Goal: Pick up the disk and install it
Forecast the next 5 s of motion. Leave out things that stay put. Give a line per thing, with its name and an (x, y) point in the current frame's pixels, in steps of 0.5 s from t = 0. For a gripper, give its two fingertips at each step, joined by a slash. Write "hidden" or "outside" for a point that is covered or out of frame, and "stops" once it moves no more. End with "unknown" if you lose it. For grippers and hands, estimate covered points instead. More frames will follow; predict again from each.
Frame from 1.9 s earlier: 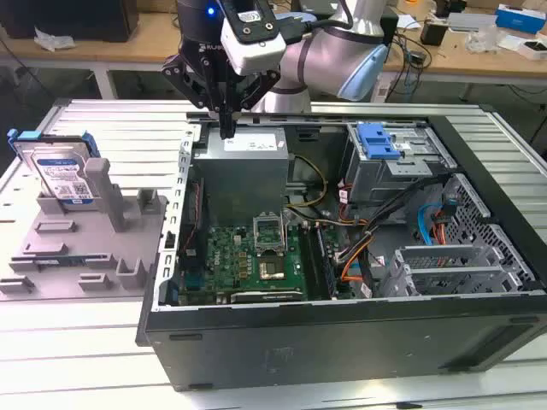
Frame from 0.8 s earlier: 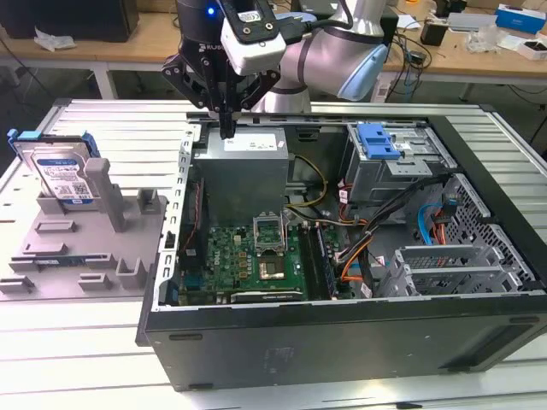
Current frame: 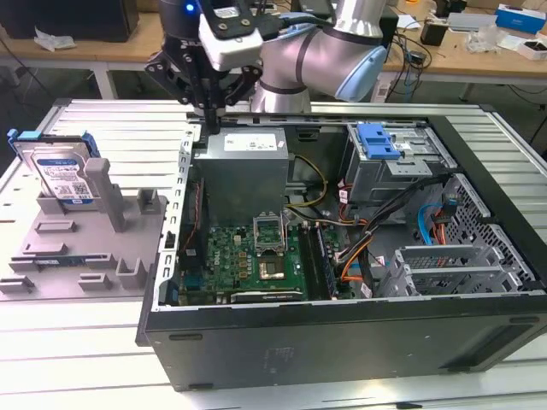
gripper: (210, 129)/(209, 129) (194, 124)/(194, 124) (179, 121)/(179, 121) (162, 120)/(161, 120) (141, 119)/(140, 119) (122, 117)/(121, 117) (106, 115)/(105, 115) (88, 113)/(88, 113) (66, 111)/(66, 111) stops

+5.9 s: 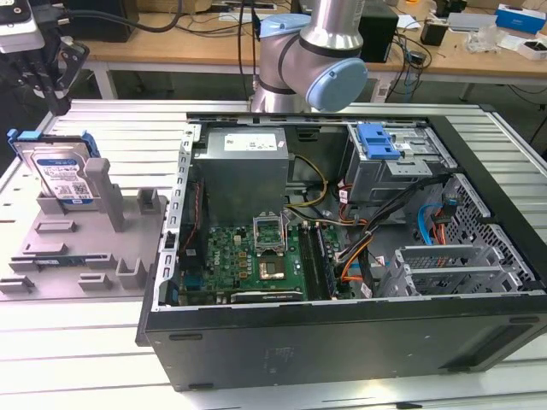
gripper: (62, 111)/(61, 111) (61, 111)/(61, 111) (61, 111)/(60, 111) (60, 112)/(60, 112) (60, 113)/(59, 113) (62, 114)/(57, 114) (71, 112)/(46, 117) (73, 111)/(43, 119) (73, 111)/(44, 120) stops

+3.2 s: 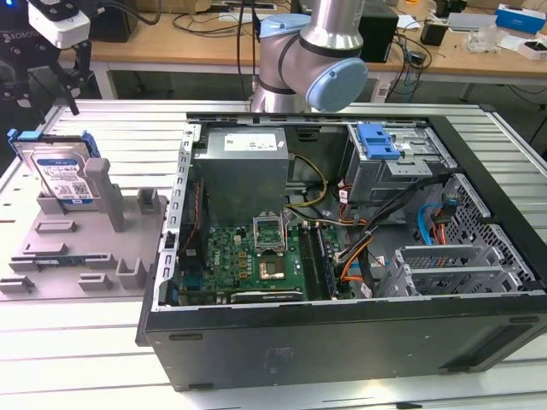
gripper: (73, 111)/(43, 118) (73, 111)/(43, 119) (72, 111)/(44, 121) (72, 112)/(45, 122) (71, 112)/(46, 124) (70, 113)/(47, 125) (70, 113)/(49, 126) (72, 113)/(52, 127) (73, 114)/(55, 128) (74, 113)/(59, 128) (75, 112)/(60, 127)

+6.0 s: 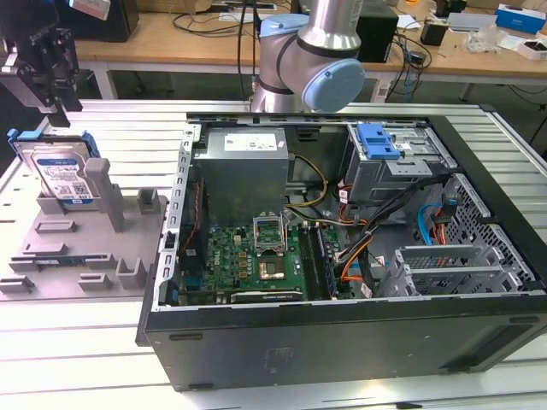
gripper: (74, 110)/(63, 125) (66, 111)/(54, 126) (51, 112)/(39, 126) (43, 114)/(31, 128) (40, 119)/(28, 133) (38, 123)/(26, 138) (39, 126)/(27, 141) (40, 130)/(29, 144) (41, 132)/(30, 147) (43, 135)/(32, 150) (44, 138)/(33, 153)

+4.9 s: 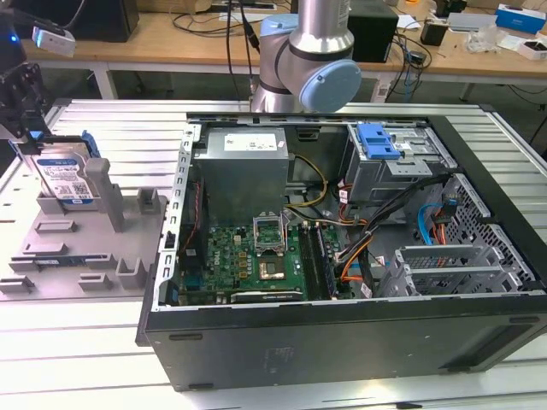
gripper: (44, 137)/(33, 152) (45, 139)/(34, 154) (45, 141)/(35, 156) (46, 143)/(36, 158) (46, 143)/(36, 159) (46, 145)/(36, 160) (47, 145)/(37, 160) stops

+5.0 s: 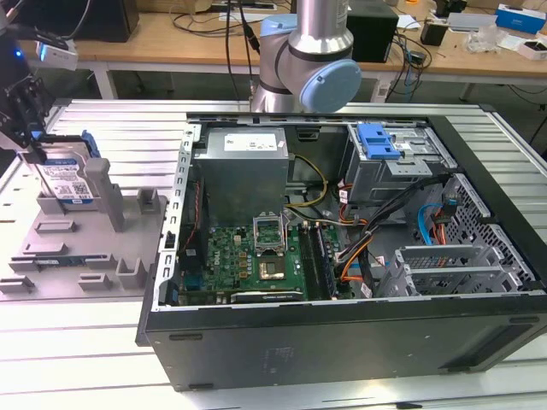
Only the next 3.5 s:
hard disk in blue caddy: (62, 171) (62, 171) (62, 172) (62, 172) (62, 169) (62, 166) (59, 159) (58, 155)
gripper: (46, 149)/(38, 161) (46, 150)/(38, 162) (45, 152)/(38, 162) (45, 152)/(38, 162) (45, 149)/(38, 160) (44, 145)/(37, 156) (41, 139)/(34, 150) (36, 130)/(29, 141)

